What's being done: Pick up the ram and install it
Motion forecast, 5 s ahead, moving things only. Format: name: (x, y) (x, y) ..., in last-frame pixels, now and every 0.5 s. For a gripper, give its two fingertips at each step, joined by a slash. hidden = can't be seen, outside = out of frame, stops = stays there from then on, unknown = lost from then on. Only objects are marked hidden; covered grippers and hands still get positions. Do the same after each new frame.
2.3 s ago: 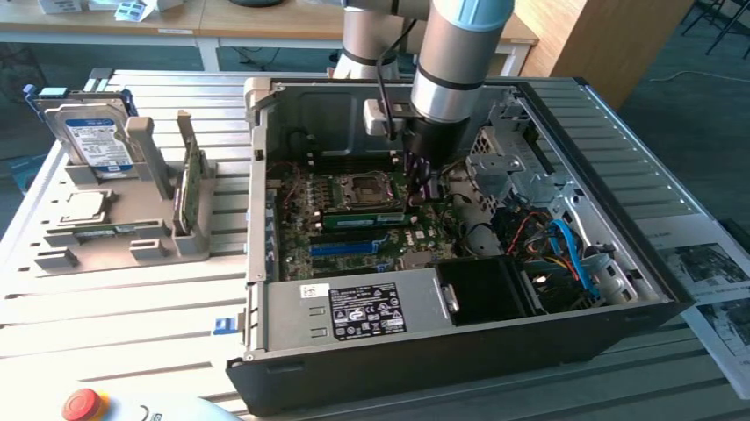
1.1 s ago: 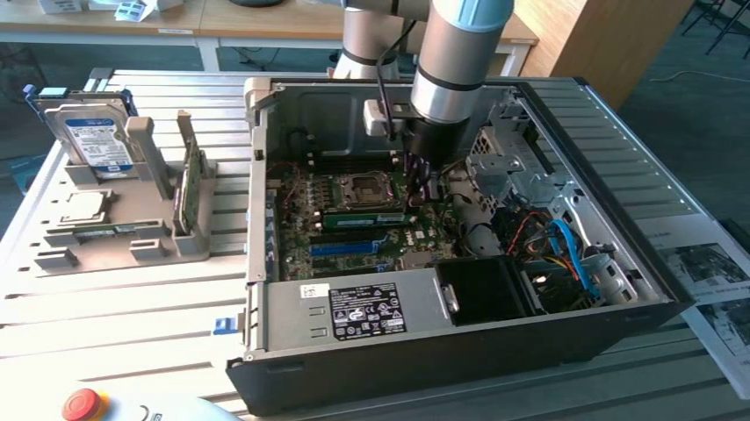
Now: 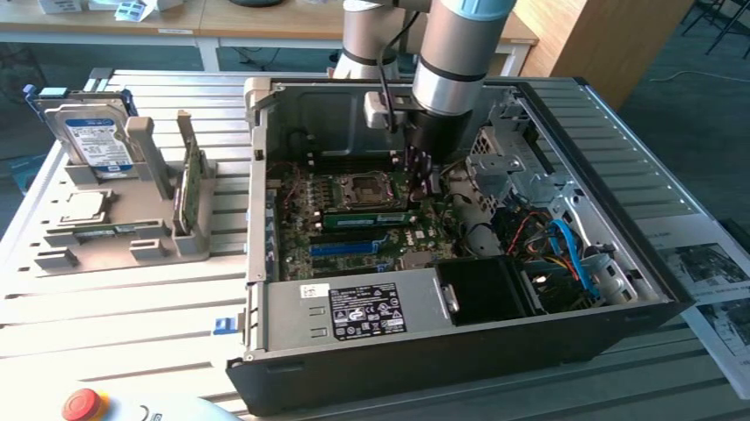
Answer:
gripper: (411, 207)/(411, 208) (411, 207)/(411, 207) (410, 207)/(410, 207) (407, 207)/(407, 207) (403, 207)/(403, 207) (398, 207)/(398, 207) (394, 207)/(394, 207) (388, 207)/(388, 207) (383, 207)/(383, 207) (377, 208)/(377, 208) (372, 208)/(372, 208)

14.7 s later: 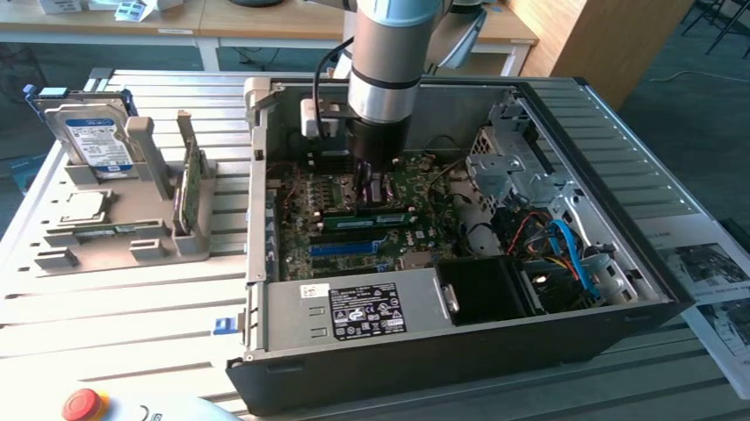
gripper: (361, 215)/(361, 215) (361, 215)/(361, 215) (361, 215)/(361, 215) (361, 215)/(361, 215) (361, 214)/(361, 214) (362, 212)/(362, 212) (362, 208)/(362, 208) (363, 204)/(363, 204) (363, 199)/(363, 199) (364, 194)/(364, 194) (365, 189)/(365, 189)

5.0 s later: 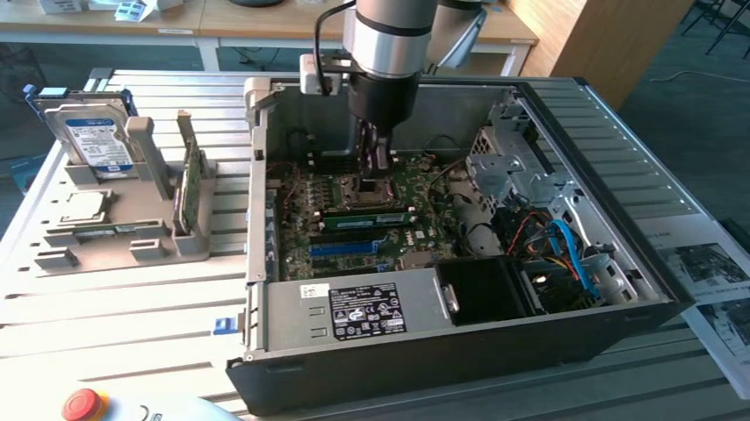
gripper: (365, 189)/(365, 189) (365, 186)/(365, 186) (365, 186)/(365, 186) (365, 186)/(365, 186) (366, 186)/(366, 186) (366, 186)/(366, 186) (366, 186)/(366, 186) (366, 186)/(366, 186) (367, 183)/(367, 183) (368, 173)/(368, 174) (369, 167)/(369, 167)

